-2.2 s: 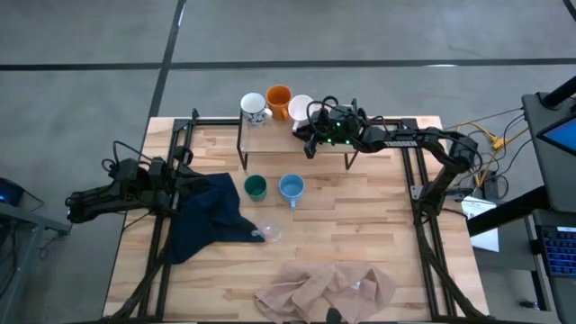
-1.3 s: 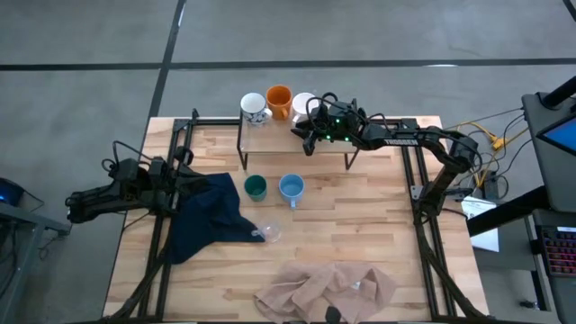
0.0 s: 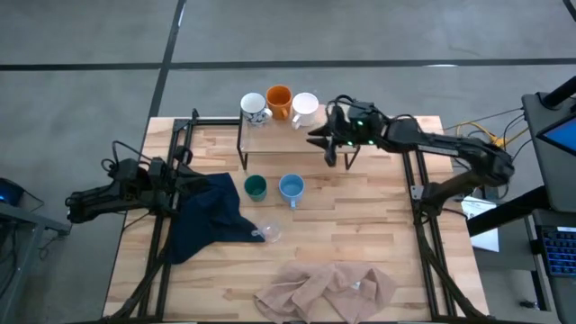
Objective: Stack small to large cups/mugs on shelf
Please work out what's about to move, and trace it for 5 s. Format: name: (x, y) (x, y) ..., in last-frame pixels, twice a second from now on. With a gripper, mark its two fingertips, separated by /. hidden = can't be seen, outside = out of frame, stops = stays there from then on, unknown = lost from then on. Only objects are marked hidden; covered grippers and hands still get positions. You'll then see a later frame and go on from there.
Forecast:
robot's right gripper: (307, 139)/(308, 134) (337, 164)/(336, 160) (335, 193)/(334, 188) (320, 200)/(321, 196) (303, 210)/(305, 205) (299, 211)/(302, 207) (294, 213)/(297, 208) (294, 213)/(298, 208) (294, 212)/(299, 206) (283, 215)/(288, 209) (283, 208)/(288, 202)

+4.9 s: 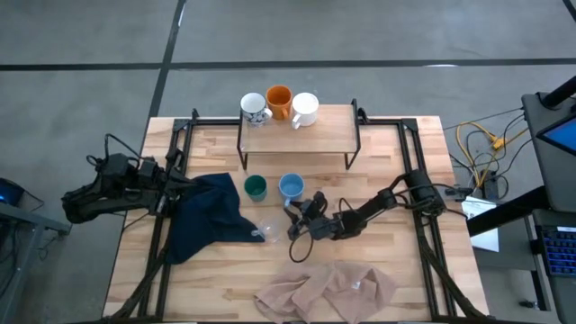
light blue mug: (291, 188) (294, 189) (297, 191) (301, 185) (314, 170) (333, 149) (328, 136) (330, 125) (328, 112) (328, 107) (330, 105)
robot's left gripper: (196, 185)/(196, 185) (196, 185)/(196, 185) (196, 185)/(196, 185) (197, 185)/(197, 185) (197, 185)/(197, 185) (195, 183)/(195, 183) (196, 175)/(196, 175) stops
robot's right gripper: (284, 208)/(289, 202) (282, 206)/(284, 204) (283, 205)/(284, 205) (282, 204)/(283, 203) (297, 188)/(297, 187) (321, 173)/(321, 173) (322, 159)/(323, 159) (324, 146)/(324, 146) (321, 132)/(321, 131) (319, 126)/(319, 125) (320, 123)/(320, 123)

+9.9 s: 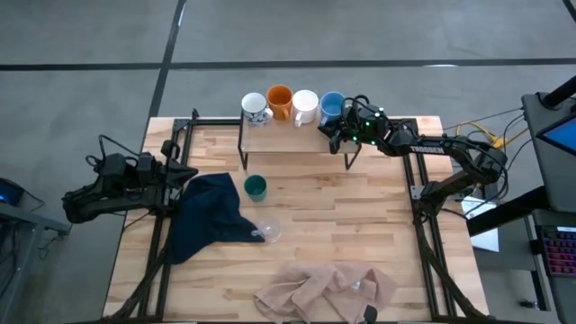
robot's left gripper: (197, 171)/(197, 171) (197, 171)/(197, 171) (197, 171)/(197, 171) (197, 171)/(197, 171) (197, 171)/(197, 171) (194, 170)/(194, 170) (196, 181)/(196, 181) (217, 194)/(217, 194) (230, 192)/(230, 192) (236, 191)/(236, 191) (231, 201)/(231, 201)
robot's right gripper: (318, 127)/(320, 124) (318, 126)/(320, 123) (317, 124)/(319, 121) (319, 126)/(321, 122) (325, 126)/(327, 122) (338, 133)/(340, 129) (368, 152)/(367, 147) (361, 175)/(360, 170) (351, 173)/(351, 168) (349, 166)/(350, 162) (357, 156)/(360, 153)

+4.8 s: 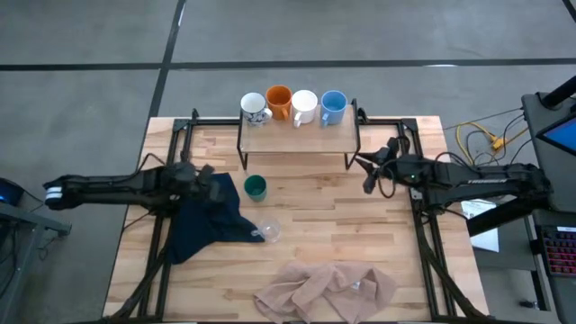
robot's left gripper: (236, 198)/(236, 198) (238, 194)/(238, 194) (241, 190)/(241, 190) (236, 171)/(236, 171) (236, 170)/(236, 170) (234, 190)/(234, 190) (230, 188)/(230, 188) (234, 194)/(234, 194) (239, 205)/(239, 205) (237, 219)/(237, 219) (241, 215)/(241, 215)

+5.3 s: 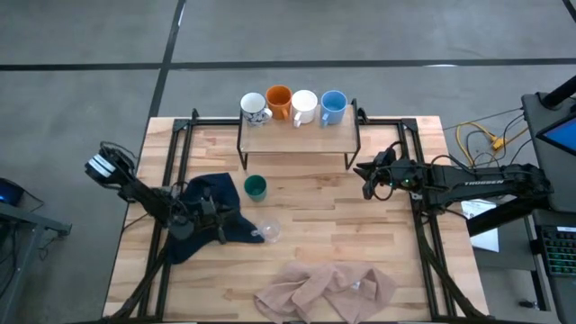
robot's left gripper: (241, 210)/(241, 210) (242, 207)/(242, 207) (240, 196)/(240, 196) (240, 196)/(242, 198) (241, 194)/(243, 197) (235, 188)/(241, 193) (240, 193)/(246, 201) (245, 199)/(250, 209) stops

